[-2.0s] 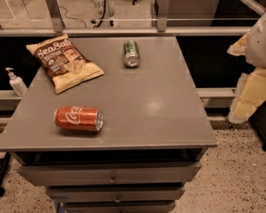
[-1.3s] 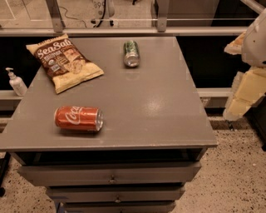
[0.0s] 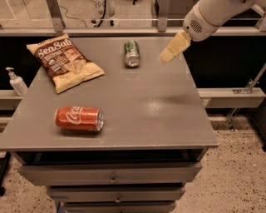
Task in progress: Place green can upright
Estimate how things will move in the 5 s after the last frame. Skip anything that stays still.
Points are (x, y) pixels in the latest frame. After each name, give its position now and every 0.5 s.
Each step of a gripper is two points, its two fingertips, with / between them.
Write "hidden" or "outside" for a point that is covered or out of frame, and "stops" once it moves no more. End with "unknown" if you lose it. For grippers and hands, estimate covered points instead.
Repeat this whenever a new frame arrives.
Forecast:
robot gripper: (161, 61)/(181, 57) (140, 54)/(175, 47) (133, 51)/(176, 44) (133, 49)/(177, 45) (127, 45)/(174, 45) (118, 40)/(167, 45) (108, 39)/(157, 46) (108, 43)/(154, 48) (111, 47)/(155, 50) (114, 48)/(157, 48) (114, 48)/(157, 47)

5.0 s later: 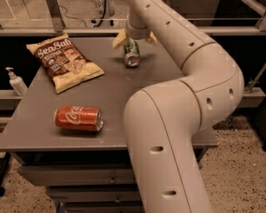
green can: (132, 54) (133, 53) (133, 53) (135, 47) (144, 40) (153, 37) (160, 41) (160, 45) (160, 46) (175, 58) (175, 63)
robot gripper: (114, 48)/(157, 47) (119, 50)/(149, 47) (124, 51)/(142, 48) (124, 43)/(142, 42) (133, 32)/(150, 34) (143, 25)/(157, 30) (150, 26)/(158, 31) (150, 30)/(158, 34) (150, 31)/(158, 33) (170, 45)/(176, 46) (170, 50)/(177, 50)

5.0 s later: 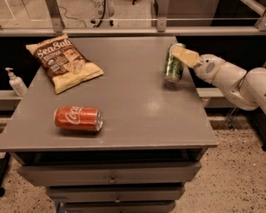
green can: (175, 63) (174, 60) (174, 62) (173, 65) (173, 67) (172, 69) (171, 70) (172, 71) (173, 73) stops
robot gripper: (170, 50)/(177, 50) (168, 48)/(175, 47) (169, 52)/(175, 50) (168, 57)/(175, 50) (167, 62)/(174, 51) (166, 65)/(174, 52) (166, 66)/(174, 53) (167, 69)/(175, 53) (169, 75)/(177, 53) (172, 83)/(180, 53) (184, 79)/(191, 45)

